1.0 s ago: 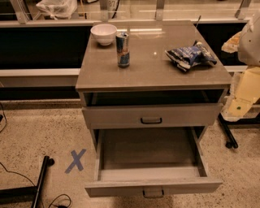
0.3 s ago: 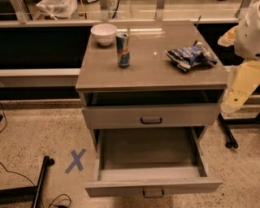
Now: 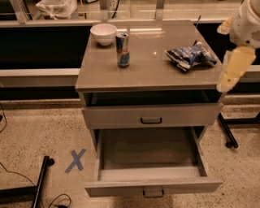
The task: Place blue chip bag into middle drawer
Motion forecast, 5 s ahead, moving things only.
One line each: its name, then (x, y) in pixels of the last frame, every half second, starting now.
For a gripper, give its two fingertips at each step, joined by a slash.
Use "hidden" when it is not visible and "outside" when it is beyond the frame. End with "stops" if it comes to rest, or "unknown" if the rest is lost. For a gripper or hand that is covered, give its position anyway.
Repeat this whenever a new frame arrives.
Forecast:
blue chip bag: (191, 56) (191, 56) (191, 56) (190, 57) (185, 59) (186, 53) (197, 41) (227, 44) (235, 57) (228, 71) (226, 80)
robot gripper with yellow fingers: (221, 90)/(218, 31) (218, 77)/(218, 28) (210, 73)/(211, 33) (201, 71)/(202, 43) (193, 63)/(193, 52) (196, 52)/(196, 44) (212, 37)/(213, 30) (243, 37)/(245, 28) (251, 48)/(253, 41) (242, 64)/(245, 56) (241, 74)/(245, 66)

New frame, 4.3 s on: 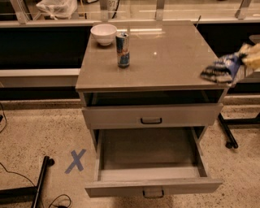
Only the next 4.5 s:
blue chip bag: (228, 68) (227, 77) (226, 86) (218, 102) (196, 132) (181, 152) (177, 152) (173, 152) (171, 144) (171, 141)
robot gripper with yellow fingers: (243, 61)/(245, 52) (242, 71)/(245, 63) (240, 80)/(244, 73) (232, 97)/(237, 91) (210, 129)/(214, 123) (193, 150)/(197, 145) (188, 151)/(192, 146) (183, 152)/(187, 147) (180, 144)/(184, 141) (179, 141)/(182, 138)

